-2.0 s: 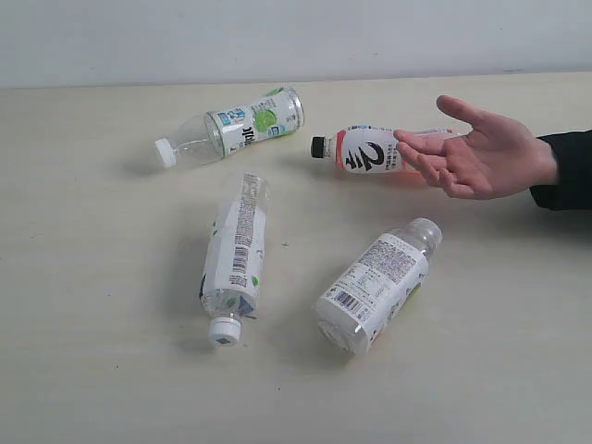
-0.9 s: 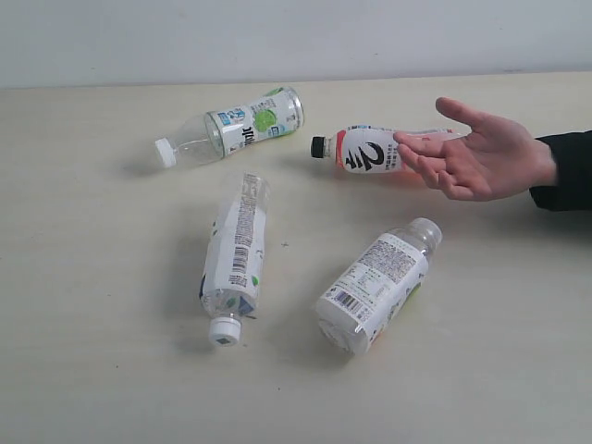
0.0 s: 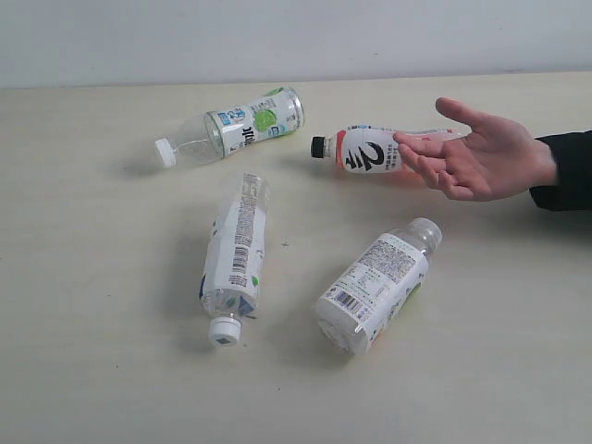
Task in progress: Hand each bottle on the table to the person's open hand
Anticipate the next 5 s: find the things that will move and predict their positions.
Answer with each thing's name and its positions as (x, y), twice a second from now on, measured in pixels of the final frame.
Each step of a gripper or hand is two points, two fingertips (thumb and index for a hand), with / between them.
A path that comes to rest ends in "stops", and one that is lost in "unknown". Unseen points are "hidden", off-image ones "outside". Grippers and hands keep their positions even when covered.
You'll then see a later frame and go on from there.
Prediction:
clear bottle with green lime label: (235, 129) (235, 129) (235, 129) (235, 129) (235, 129) (235, 129) (235, 129) (235, 129) (234, 129) (233, 128) (226, 111)
robot's left gripper: outside outside outside outside outside (238, 71)/(239, 71) (243, 84)/(260, 123) (280, 91)/(296, 133) (285, 112)/(301, 152) (274, 122)/(292, 159) (272, 120)/(287, 151)

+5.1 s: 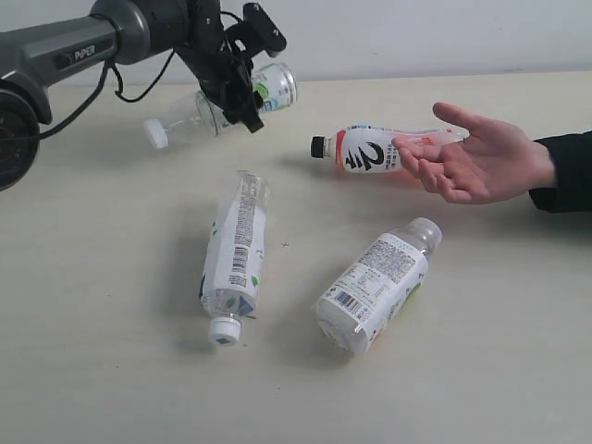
clear bottle with green lime label: (225, 106) (222, 43) (270, 34) (274, 71) (282, 93) (371, 100) (458, 127) (480, 155) (476, 155) stops
person's hand: (436, 108)/(393, 142) (436, 108)/(393, 142) (436, 108)/(393, 142) (436, 108)/(393, 142) (436, 109)/(394, 142) (436, 109)/(394, 142) (436, 110)/(395, 144) (438, 112)/(396, 146) (439, 114)/(398, 150) (442, 113)/(402, 154) (445, 111)/(408, 161)
robot's left gripper: (269, 107)/(286, 138) (268, 40)/(291, 77) (330, 29)/(356, 76) (322, 56)/(358, 102) (304, 91)/(319, 153) (453, 34)/(410, 112) (536, 146)/(471, 182) (544, 181)/(485, 214) (542, 182)/(486, 219) (533, 180)/(482, 221) (532, 184)/(481, 224)

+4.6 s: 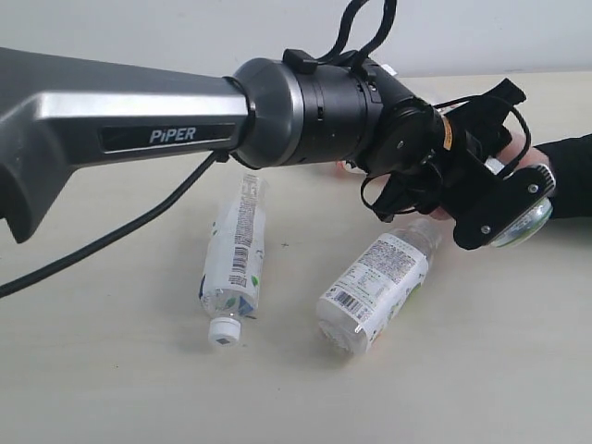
person's hand: (442, 113)/(402, 155) (446, 111)/(410, 162) (450, 108)/(416, 167) (456, 106)/(420, 168) (469, 100)/(424, 158) (542, 20)/(522, 34) outside outside outside outside outside
robot's left gripper: (533, 181)/(482, 221) (533, 184)/(480, 225) (538, 177)/(476, 231) (539, 176)/(477, 230) (560, 84)/(499, 164) (406, 10)/(407, 13) outside outside outside outside (140, 85)/(212, 117)

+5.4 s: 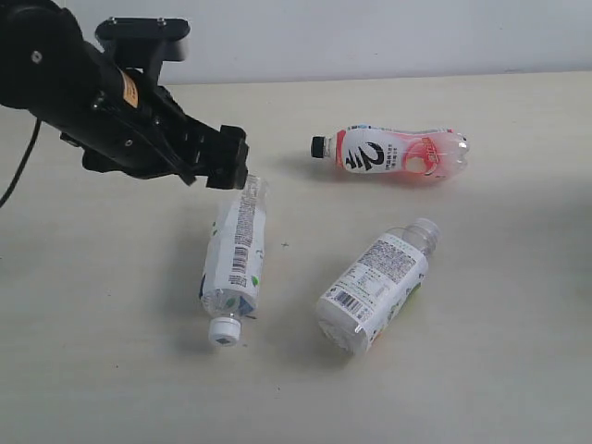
slim bottle with white and blue label: (236, 256) (236, 256) (236, 256) (236, 256) (234, 257) (226, 261) (228, 258) (225, 243) (209, 124) (274, 81) (364, 89)
person's hand: outside (508, 83)/(468, 109) (488, 100)/(447, 132) (469, 117)/(425, 154) (459, 122)/(413, 162) (460, 117)/(412, 159) (462, 112)/(412, 156) (462, 114)/(408, 158) stops
robot's left gripper: (178, 177)/(263, 196) (205, 205)/(287, 210) (216, 225)/(294, 228) (215, 228)/(293, 231) (210, 241)/(288, 243) (215, 248)/(293, 252) (217, 249)/(295, 254) (233, 239)/(284, 243) (245, 106)/(279, 152) (310, 59)/(355, 104) (474, 76)/(432, 158)

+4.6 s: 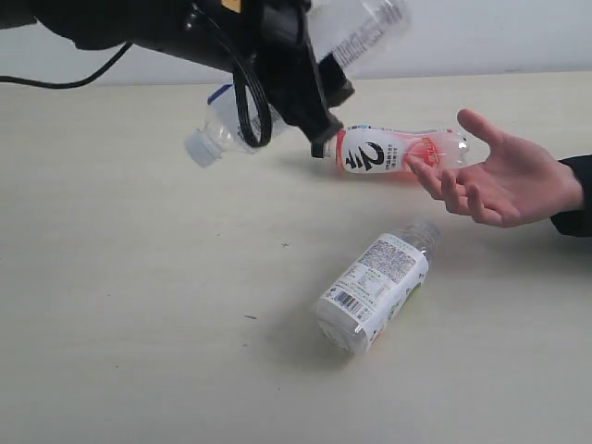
slim bottle with white and blue label: (298, 76) (380, 92) (462, 109) (492, 135) (488, 167) (489, 172) (496, 177) (513, 159) hidden hidden hidden
person's hand: (462, 115)/(408, 159) (462, 115)/(409, 160) (462, 115)/(409, 161) (465, 115)/(413, 163) (469, 116)/(418, 168) (473, 119)/(425, 176) (480, 116)/(431, 185) (515, 97)/(450, 146) outside outside outside
robot's left gripper: (338, 56)/(375, 115) (491, 96)/(442, 170) (586, 116)/(513, 169) (568, 188)/(499, 223) (571, 209)/(503, 245) (579, 204)/(497, 250) (567, 147)/(481, 205) (420, 61)/(375, 156) (251, 4)/(252, 5) (187, 68)/(188, 69) (161, 186)/(162, 187)

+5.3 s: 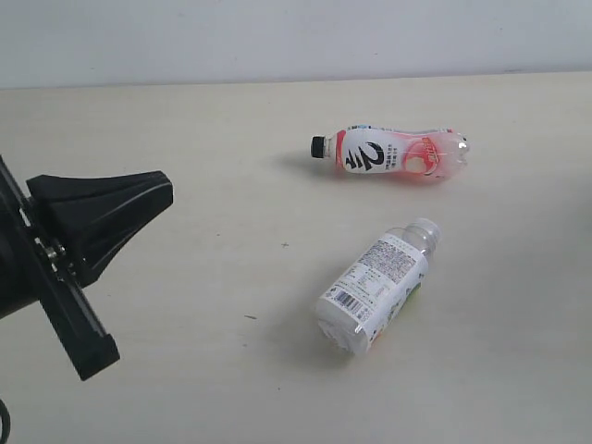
person's hand: outside outside outside outside outside outside (489, 43)/(429, 84) (462, 80)/(406, 124) (462, 86)/(406, 127) (464, 87)/(409, 126) (463, 91)/(408, 125)
robot's left gripper: (180, 191)/(181, 192) (183, 158)/(184, 159) (162, 113)/(163, 114) (150, 86)/(151, 86) (149, 59)/(150, 60) (149, 59)/(149, 60) (149, 61)/(150, 62) (247, 18)/(248, 18) (281, 37)/(281, 38) (344, 118)/(344, 118) (390, 145)/(389, 149)

